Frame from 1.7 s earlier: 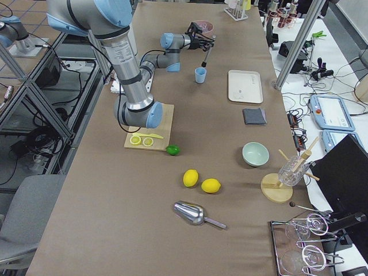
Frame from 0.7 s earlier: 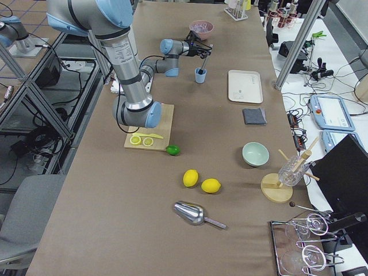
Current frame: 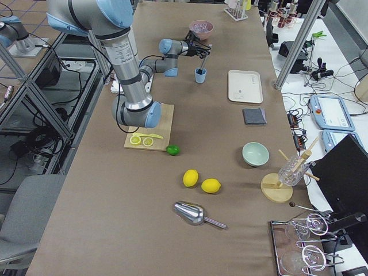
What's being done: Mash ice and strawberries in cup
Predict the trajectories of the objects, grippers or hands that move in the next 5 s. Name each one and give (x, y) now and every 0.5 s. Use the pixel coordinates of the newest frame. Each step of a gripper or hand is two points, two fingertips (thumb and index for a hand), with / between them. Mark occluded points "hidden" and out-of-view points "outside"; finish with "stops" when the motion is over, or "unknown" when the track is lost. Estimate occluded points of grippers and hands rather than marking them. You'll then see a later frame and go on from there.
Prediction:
steel muddler with black tip: (205, 61) (213, 65) (222, 69) (225, 76) (221, 87) (217, 97) (217, 112) (218, 128) (217, 137) (214, 138) (211, 140)
robot's right gripper: (208, 51)/(210, 54) (217, 47)/(220, 49) (228, 56)/(231, 59) (235, 72)/(238, 75) (234, 84)/(236, 89) (229, 94)/(230, 98) (224, 103)/(225, 108) (229, 124)/(230, 129) (228, 136)/(229, 140) (225, 138)/(226, 142) (222, 136)/(222, 141)

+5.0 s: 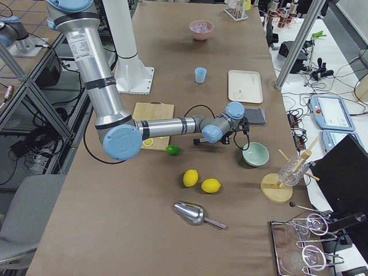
robot's right gripper: (222, 136)/(222, 142) (222, 131)/(223, 141) (232, 126)/(235, 142) (237, 124)/(241, 141) (234, 125)/(238, 143) (226, 128)/(230, 147) (225, 126)/(230, 144) (225, 125)/(231, 142) (225, 125)/(231, 142) (226, 133)/(232, 150) (228, 142)/(235, 159)

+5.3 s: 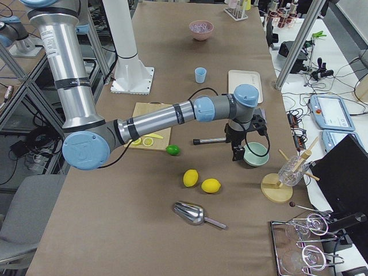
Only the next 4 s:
hand on the left: outside outside outside outside outside outside (344, 23)/(339, 24) (340, 25)/(336, 27) (336, 27)/(333, 29)
robot's right gripper: (228, 144)/(235, 160) (225, 146)/(232, 163) (223, 148)/(228, 165) (223, 148)/(228, 165) (224, 147)/(228, 164) (228, 143)/(230, 161) stops

